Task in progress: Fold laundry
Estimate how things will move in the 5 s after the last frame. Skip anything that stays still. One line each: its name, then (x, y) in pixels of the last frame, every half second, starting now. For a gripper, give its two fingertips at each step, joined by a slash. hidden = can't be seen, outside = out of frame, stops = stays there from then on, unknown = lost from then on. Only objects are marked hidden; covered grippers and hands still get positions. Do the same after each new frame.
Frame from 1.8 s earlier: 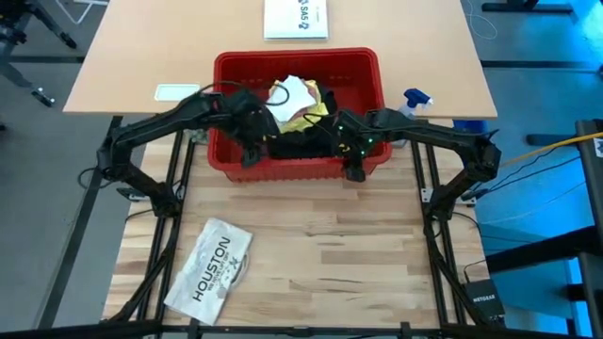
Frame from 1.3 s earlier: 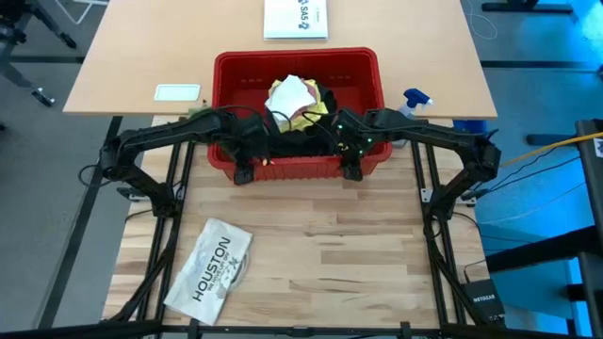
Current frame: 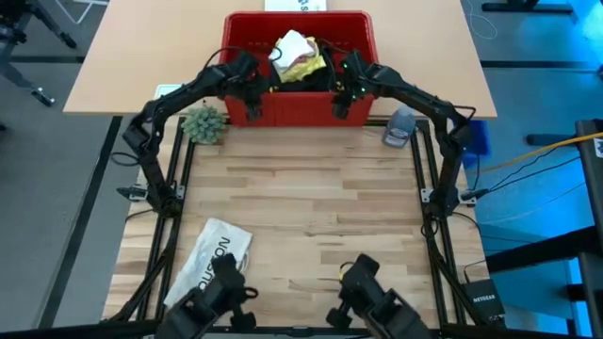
robot's left gripper: (261, 100)/(262, 104) (264, 80)/(269, 89) (263, 78)/(270, 88) (262, 80)/(269, 90) (260, 87)/(267, 97) (263, 90)/(269, 99) (258, 96)/(263, 106) (241, 88)/(242, 100) (222, 101)/(223, 111) (211, 107)/(212, 114) (196, 127)/(196, 135)
robot's right gripper: (334, 102)/(336, 96) (329, 88)/(340, 77) (324, 84)/(334, 75) (330, 86)/(341, 76) (332, 92)/(342, 82) (330, 94)/(339, 84) (324, 92)/(331, 81) (337, 70)/(340, 57) (384, 71)/(388, 54) (422, 114)/(426, 100) (437, 152)/(440, 140)

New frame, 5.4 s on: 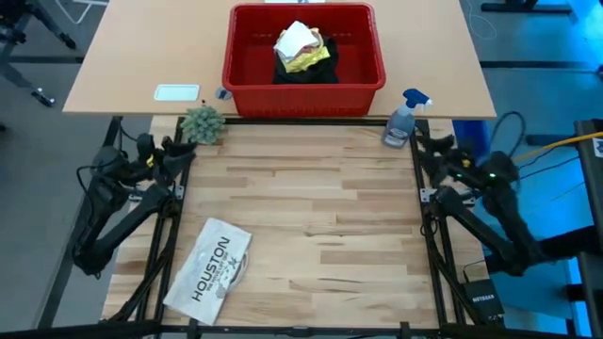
robot's left gripper: (198, 145)/(197, 153) (210, 151)/(209, 162) (225, 155)/(224, 163) stops
robot's right gripper: (415, 148)/(419, 137) (384, 157)/(386, 148) stops

